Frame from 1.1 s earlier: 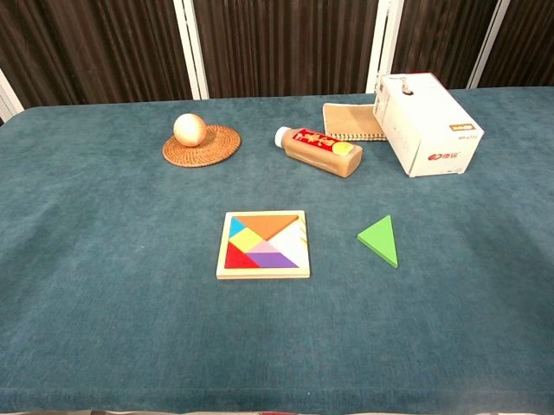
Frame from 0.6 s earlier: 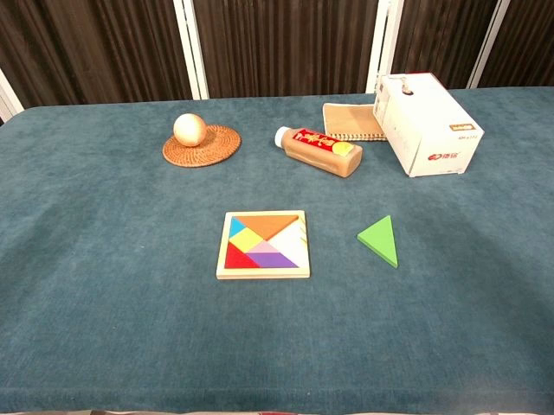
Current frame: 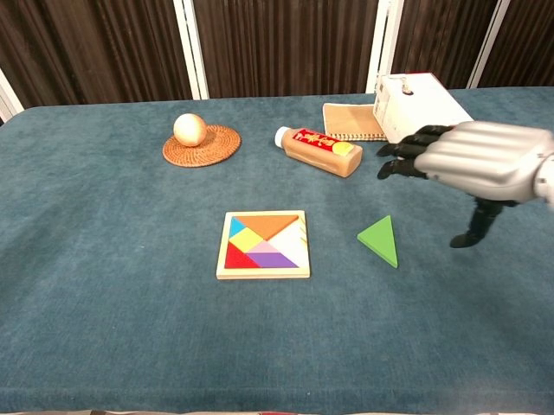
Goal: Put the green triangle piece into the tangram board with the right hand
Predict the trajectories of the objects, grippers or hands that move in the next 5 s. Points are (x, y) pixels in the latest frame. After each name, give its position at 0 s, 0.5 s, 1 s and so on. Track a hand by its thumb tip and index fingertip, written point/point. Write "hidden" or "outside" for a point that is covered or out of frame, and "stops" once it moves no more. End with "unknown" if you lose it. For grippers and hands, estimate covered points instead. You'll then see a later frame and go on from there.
green triangle piece: (382, 239) (382, 239) (382, 239) (380, 240) (359, 228) (322, 206) (284, 227) (285, 232) (283, 240) stops
silver five-fingered robot hand: (453, 244)/(380, 176) (425, 253)/(373, 213) (405, 253)/(365, 222) (398, 251)/(367, 227) (375, 238)/(350, 214) (338, 216)/(315, 188) (299, 235)/(274, 209) (300, 239)/(276, 214) (298, 246)/(273, 222) stops

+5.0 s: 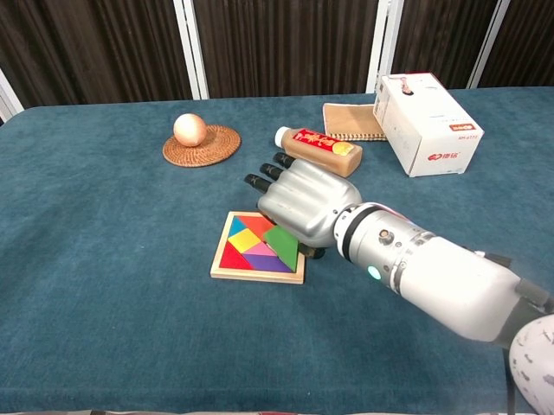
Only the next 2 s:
silver five-fingered robot hand: (300, 249)/(276, 225) (299, 251)/(275, 227) (303, 245)/(276, 219) (309, 245)/(280, 219) (313, 252)/(284, 227)

